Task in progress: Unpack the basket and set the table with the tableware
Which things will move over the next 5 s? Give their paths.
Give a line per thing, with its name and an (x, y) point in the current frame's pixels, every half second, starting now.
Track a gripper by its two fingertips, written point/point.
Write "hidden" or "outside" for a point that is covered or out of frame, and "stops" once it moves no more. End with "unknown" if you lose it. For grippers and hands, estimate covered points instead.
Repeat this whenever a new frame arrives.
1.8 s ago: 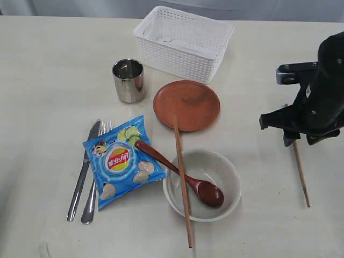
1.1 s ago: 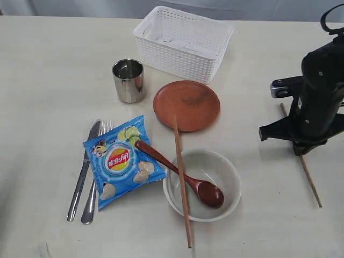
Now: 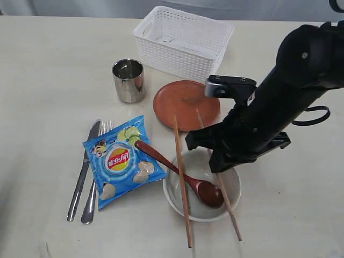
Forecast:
wooden chopstick: (219, 174) (204, 173) (199, 177) stops
blue bag of chips: (122, 161) (122, 161) (122, 161) (122, 161) (122, 161) (122, 161) (122, 161) (122, 162) (116, 156) (109, 150) (97, 129)
robot's right gripper: (213, 167)/(217, 167) (196, 166)/(199, 166) (192, 170)/(197, 170) (174, 138)/(195, 137) (127, 107)/(158, 103) (122, 126)/(149, 121) (120, 126)/(147, 120) (119, 135)/(146, 128) (127, 136)/(140, 132) (129, 127)/(129, 127) (98, 88)/(98, 88)

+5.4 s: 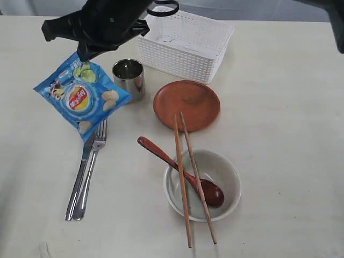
wooden chopstick: (198, 177) (198, 177) (198, 177) (198, 177) (198, 177) (195, 183) stops
blue bag of chips: (82, 96) (144, 55) (173, 59) (179, 71) (183, 83) (185, 95) (185, 100) stops
brown round plate: (187, 106) (187, 106) (187, 106) (187, 106) (186, 106) (182, 115) (181, 118) stops
steel cup: (129, 81) (129, 81) (129, 81) (129, 81) (129, 81) (129, 81) (129, 81) (129, 81) (129, 81) (126, 82) (122, 84)
robot's right gripper: (81, 55)/(82, 55) (137, 15)/(137, 14) (187, 19)/(188, 19) (182, 36)/(182, 36) (185, 54)/(186, 53) (187, 68)/(192, 67) (180, 70)/(202, 67) (163, 55)/(180, 54) (128, 60)/(147, 60) (132, 70)/(149, 70) (136, 76)/(138, 76)

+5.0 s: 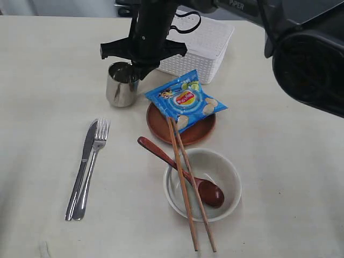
steel cup: (122, 84) (117, 96) stops
robot's right gripper: (135, 77)/(137, 76) (132, 86)/(135, 85) (121, 68)/(141, 64) (124, 27)/(124, 27) (249, 34)/(249, 34) (312, 50)/(312, 50) outside outside outside outside outside

